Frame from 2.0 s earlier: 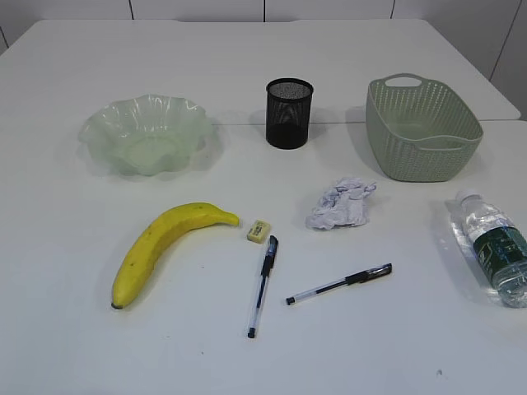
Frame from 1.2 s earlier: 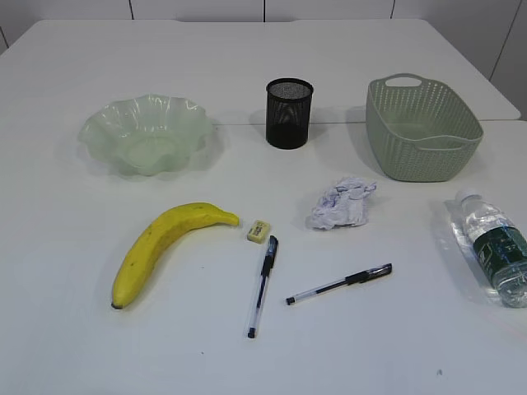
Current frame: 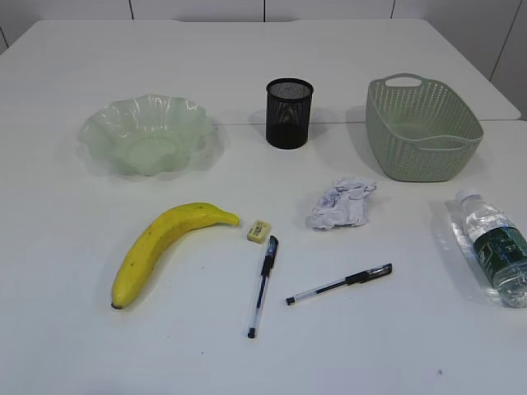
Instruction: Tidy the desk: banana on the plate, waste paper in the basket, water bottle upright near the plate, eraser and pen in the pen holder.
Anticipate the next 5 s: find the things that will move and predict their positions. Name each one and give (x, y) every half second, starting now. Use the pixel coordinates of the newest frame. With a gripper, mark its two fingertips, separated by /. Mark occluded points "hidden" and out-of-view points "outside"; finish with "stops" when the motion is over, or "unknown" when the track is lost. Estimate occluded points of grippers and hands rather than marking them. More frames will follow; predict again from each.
robot's left gripper: outside outside outside outside (40, 121)/(77, 135) (64, 163)/(101, 179) (70, 172)/(105, 190) (72, 163)/(107, 181) (73, 161)/(108, 180) (73, 161)/(108, 180) (79, 154)/(113, 172)
robot's right gripper: outside outside outside outside outside outside outside (510, 193)/outside (509, 190)/outside (508, 187)/outside (506, 181)/outside

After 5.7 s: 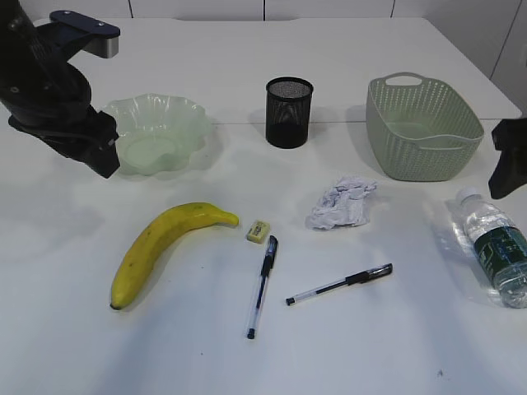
robot's left gripper: (82, 149)/(116, 167) (79, 145)/(122, 168) (89, 172)/(130, 194) (91, 172)/(130, 194) (97, 188)/(135, 209) (104, 192)/(142, 211) (116, 198)/(154, 216) (134, 222)/(170, 241) (138, 224)/(173, 243) (140, 222)/(175, 240) (148, 234)/(182, 250)
robot's right gripper: (498, 191)/outside (493, 203)/outside (487, 205)/outside (477, 226)/(525, 230) (475, 229)/(523, 233) (474, 227)/(521, 231) (472, 224)/(520, 227) stops

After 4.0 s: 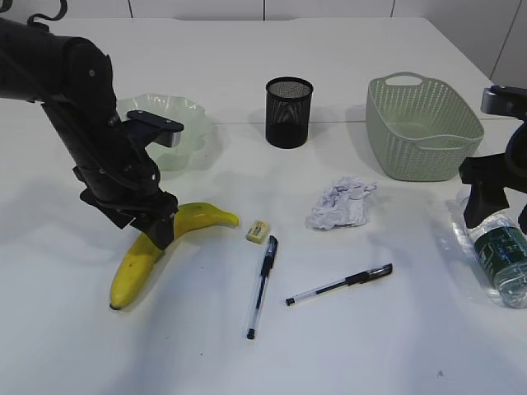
yellow banana: (161, 241) (161, 241) (161, 241) (161, 241) (161, 241) (161, 241) (161, 241) (159, 245) (166, 220) (179, 169) (189, 96)
robot's left gripper: (138, 224)/(173, 243) (140, 222)/(175, 240) (147, 234)/(182, 250) (149, 240)/(182, 257) (149, 240)/(177, 256) (143, 240)/(171, 257) (141, 248)/(168, 265) (147, 249)/(163, 260) (148, 251)/(161, 260) (170, 174)/(183, 182) (177, 102)/(191, 109)

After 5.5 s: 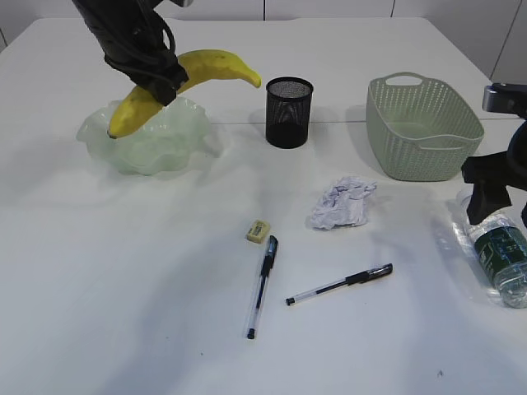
yellow banana: (174, 82) (178, 61) (177, 57) (166, 77) (152, 94) (127, 89) (128, 93) (130, 97) (132, 102) (140, 114) (149, 128)
robot's left gripper: (162, 83)/(176, 93) (160, 64)/(174, 75) (153, 44)/(168, 53) (156, 63)/(171, 71) (143, 94)/(156, 101) (116, 89)/(130, 95) (113, 95)/(127, 101) (117, 102)/(131, 108) (120, 105)/(135, 111) (121, 101)/(138, 107) (123, 99)/(142, 105)
robot's right gripper: (475, 220)/(522, 222) (478, 220)/(525, 221) (478, 220)/(525, 221) (477, 219)/(524, 220) (477, 217)/(524, 219) (477, 217)/(524, 218) (477, 217)/(524, 218) (476, 214)/(523, 215) (475, 213)/(522, 214) stops

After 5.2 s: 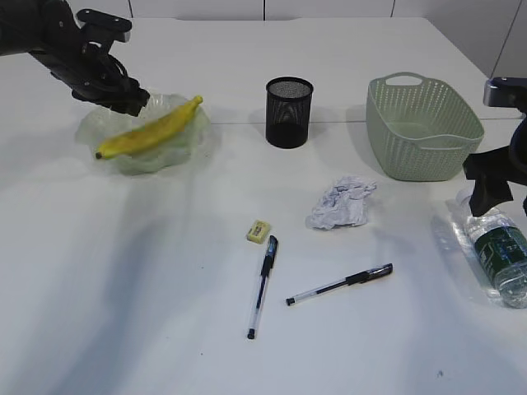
robot's left gripper: (122, 97)/(145, 104) (121, 103)/(146, 110) (115, 85)/(142, 93) (110, 85)/(137, 93) (109, 91)/(135, 99) (108, 94)/(135, 102) (107, 98)/(133, 106) (104, 104)/(131, 112) (103, 108)/(130, 116) stops
robot's right gripper: (477, 212)/(524, 212) (469, 209)/(516, 212) (416, 181)/(456, 196) (368, 153)/(403, 162) (331, 173)/(360, 161) (348, 169)/(364, 145) (354, 169)/(364, 142) (362, 184)/(357, 154) (361, 205)/(352, 176) (355, 207)/(344, 178) (349, 199)/(336, 169)

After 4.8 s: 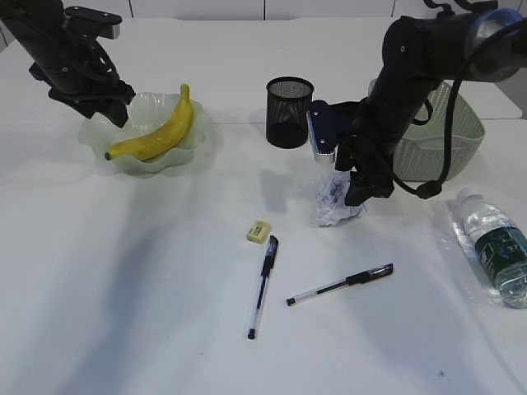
crumpled white paper: (339, 199) (337, 199) (331, 203) (325, 203) (319, 203) (315, 206) (316, 207) (316, 208) (309, 187) (293, 125) (291, 44)
robot's left gripper: (103, 109)/(129, 117) (103, 109)/(129, 117) (102, 111)/(129, 119) (102, 111)/(129, 119) (102, 111)/(129, 119) (105, 112)/(131, 119) (105, 112)/(132, 119) (110, 114)/(136, 120) (111, 113)/(137, 119) (112, 112)/(138, 118) (115, 111)/(142, 116)
robot's right gripper: (350, 201)/(340, 172) (347, 196)/(333, 166) (344, 213)/(329, 183) (337, 213)/(325, 184) (331, 213)/(320, 184) (324, 209)/(318, 190) (323, 206)/(320, 197) (321, 203)/(321, 201) (318, 199)/(318, 198) (299, 125)/(299, 124) (306, 40)/(307, 39)

